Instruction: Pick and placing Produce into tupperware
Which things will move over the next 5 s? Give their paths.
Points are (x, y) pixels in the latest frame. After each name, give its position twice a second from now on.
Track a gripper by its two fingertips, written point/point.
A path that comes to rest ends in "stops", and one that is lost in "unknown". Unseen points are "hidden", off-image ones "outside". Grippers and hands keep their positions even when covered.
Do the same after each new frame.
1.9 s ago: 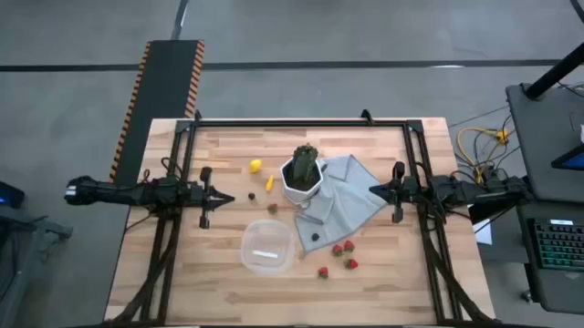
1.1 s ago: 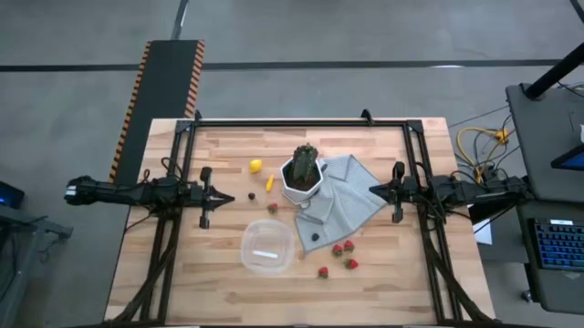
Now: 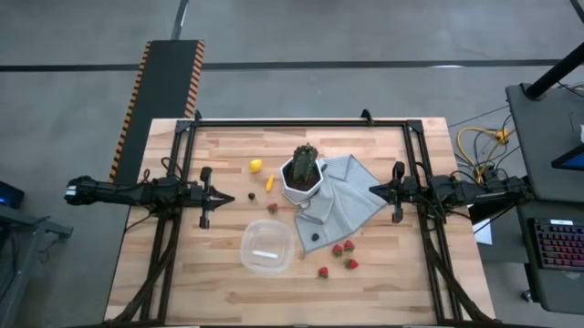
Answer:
robot's left gripper: (234, 199)/(234, 199) (234, 199)/(234, 199) (234, 199)/(234, 199) (234, 199)/(234, 199) (233, 196)/(233, 196) (232, 193)/(232, 193) (231, 189)/(231, 189) stops
robot's right gripper: (369, 189)/(369, 189) (369, 189)/(369, 189) (369, 189)/(369, 189) (369, 189)/(369, 189) (369, 188)/(369, 188) (393, 209)/(390, 202) (378, 208)/(374, 195) (371, 210)/(367, 198) (353, 213)/(349, 201) (366, 235)/(362, 224) (354, 245)/(352, 235)

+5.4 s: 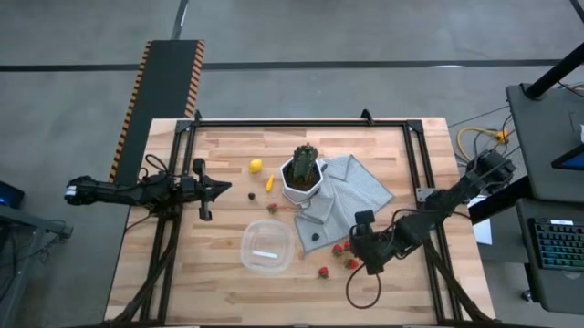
robot's right gripper: (353, 247)/(351, 238) (353, 249)/(352, 241) (352, 250)/(351, 243) (352, 251)/(351, 245) (352, 249)/(352, 247) (354, 246)/(354, 246) (353, 243)/(353, 243) (351, 249)/(351, 247) (349, 257)/(346, 248) stops

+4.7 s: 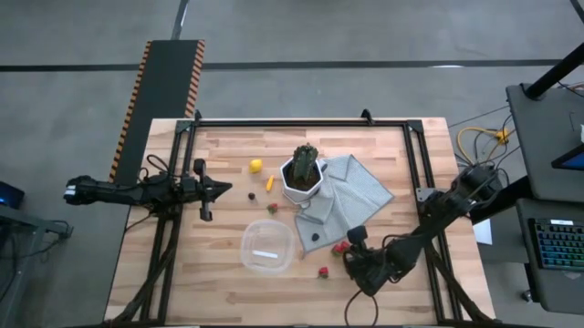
red strawberry: (345, 246) (345, 246) (345, 245) (347, 244) (349, 243) (333, 241) (304, 233) (287, 237) (280, 240) (281, 238) (283, 236)
robot's right gripper: (348, 257)/(346, 252) (347, 256)/(346, 252) (346, 253)/(345, 249) (346, 253)/(346, 251) (347, 249)/(347, 249) (334, 244)/(334, 244) (299, 240)/(299, 240) (285, 238)/(285, 238) (277, 244)/(277, 244) (279, 241)/(279, 241) (279, 243)/(278, 239)

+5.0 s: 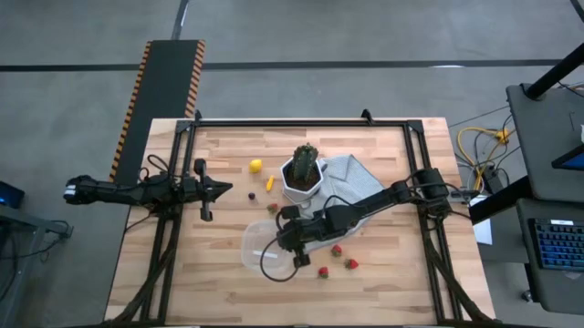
robot's right gripper: (279, 243)/(278, 239) (306, 231)/(304, 224) (317, 239)/(314, 230) (316, 241)/(313, 232) (315, 242)/(312, 232) (315, 245)/(311, 233) (316, 245)/(312, 233) (316, 242)/(313, 232) (317, 239)/(315, 235) (316, 239)/(315, 235) (305, 235)/(305, 235)

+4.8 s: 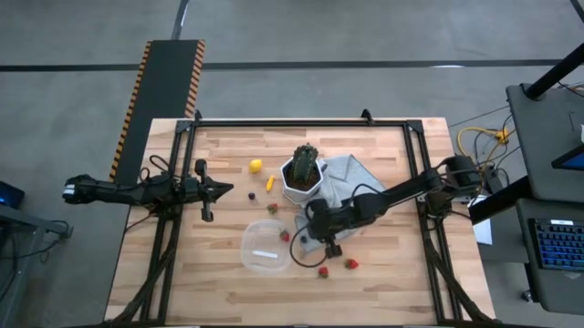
robot's right gripper: (310, 237)/(310, 234) (307, 237)/(306, 234) (301, 248)/(299, 235) (299, 251)/(297, 238) (294, 253)/(293, 239) (294, 253)/(293, 240) (295, 250)/(294, 243) (298, 248)/(297, 244) (300, 242)/(299, 237) (287, 241)/(286, 236) (281, 247)/(280, 242)

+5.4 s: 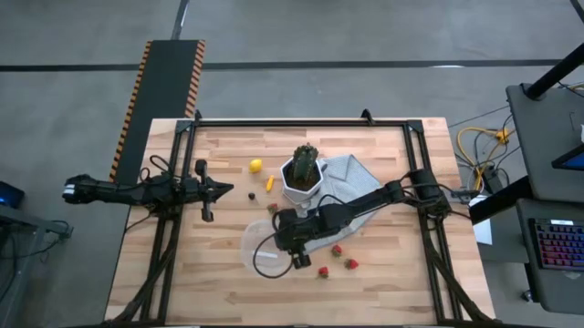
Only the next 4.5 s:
robot's right gripper: (281, 248)/(280, 244) (282, 248)/(280, 242) (282, 247)/(280, 242) (282, 249)/(280, 240) (302, 237)/(300, 227) (335, 256)/(331, 248) (344, 254)/(339, 248) (343, 260)/(338, 255) stops

